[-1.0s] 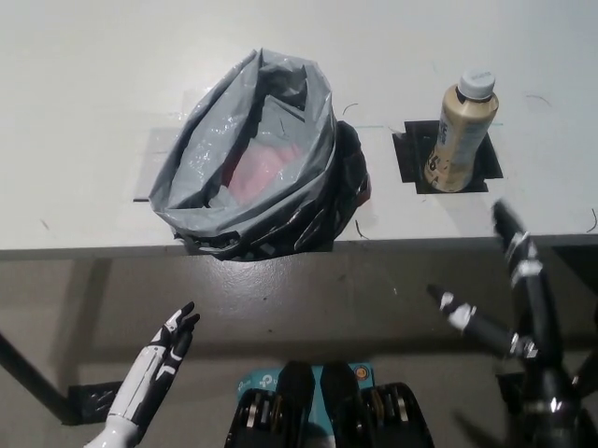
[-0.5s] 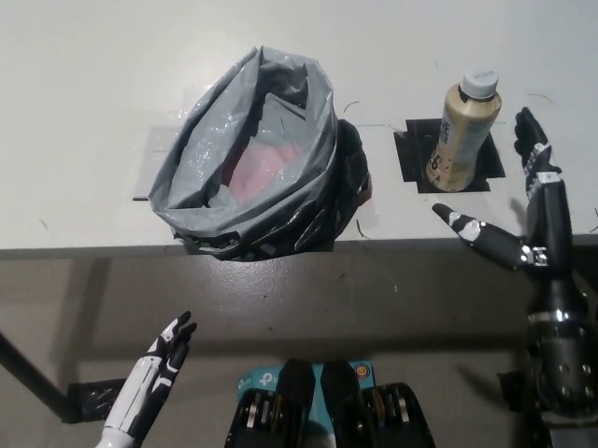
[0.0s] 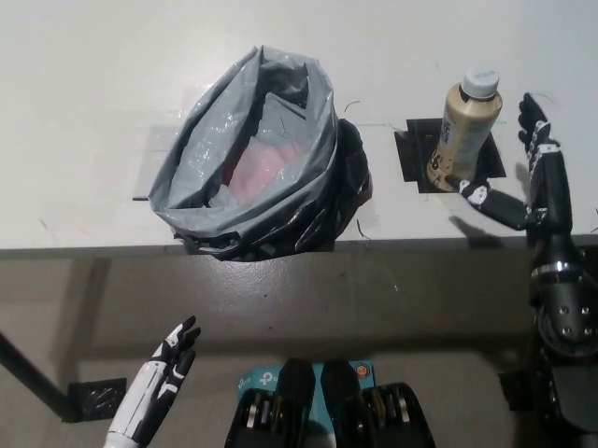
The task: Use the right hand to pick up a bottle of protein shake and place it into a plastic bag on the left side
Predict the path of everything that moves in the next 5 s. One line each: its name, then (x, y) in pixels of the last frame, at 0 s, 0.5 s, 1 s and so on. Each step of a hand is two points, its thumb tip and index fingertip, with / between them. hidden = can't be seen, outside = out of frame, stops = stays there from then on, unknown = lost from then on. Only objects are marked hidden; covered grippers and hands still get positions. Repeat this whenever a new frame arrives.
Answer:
tan protein shake bottle with white cap: (463, 132) (461, 128) (455, 120) (462, 121) (474, 117) (477, 97) (378, 35) (250, 42) (213, 66) (229, 100) (241, 133)
left robot hand: (192, 352)/(193, 317) (192, 352)/(194, 316) (193, 352)/(195, 316) (192, 351)/(194, 315) (193, 345)/(195, 308) (192, 341)/(194, 305) (191, 340)/(193, 303) (191, 340)/(195, 303) (193, 331)/(196, 294) (196, 321)/(200, 283) (201, 314)/(203, 275)
right robot hand: (448, 179)/(527, 94) (442, 170)/(518, 87) (427, 166)/(491, 84) (432, 139)/(495, 73) (450, 91)/(512, 79) (450, 63)/(516, 62) (329, 13)/(391, 12) (199, 32)/(250, 0) (168, 64)/(205, 9) (196, 96)/(216, 21) (216, 111)/(231, 16)

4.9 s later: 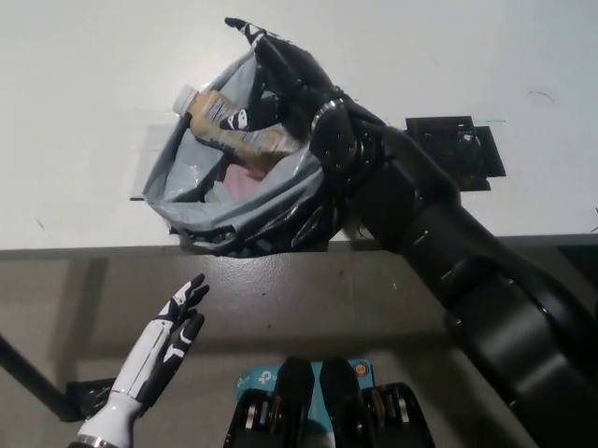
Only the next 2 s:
left robot hand: (200, 315)/(203, 275) (203, 313)/(206, 273) (205, 297)/(207, 260) (197, 307)/(200, 274) (192, 314)/(195, 282)
right robot hand: (221, 124)/(226, 21) (195, 59)/(250, 0) (278, 53)/(366, 0) (367, 211)/(449, 115) (420, 305)/(498, 185)

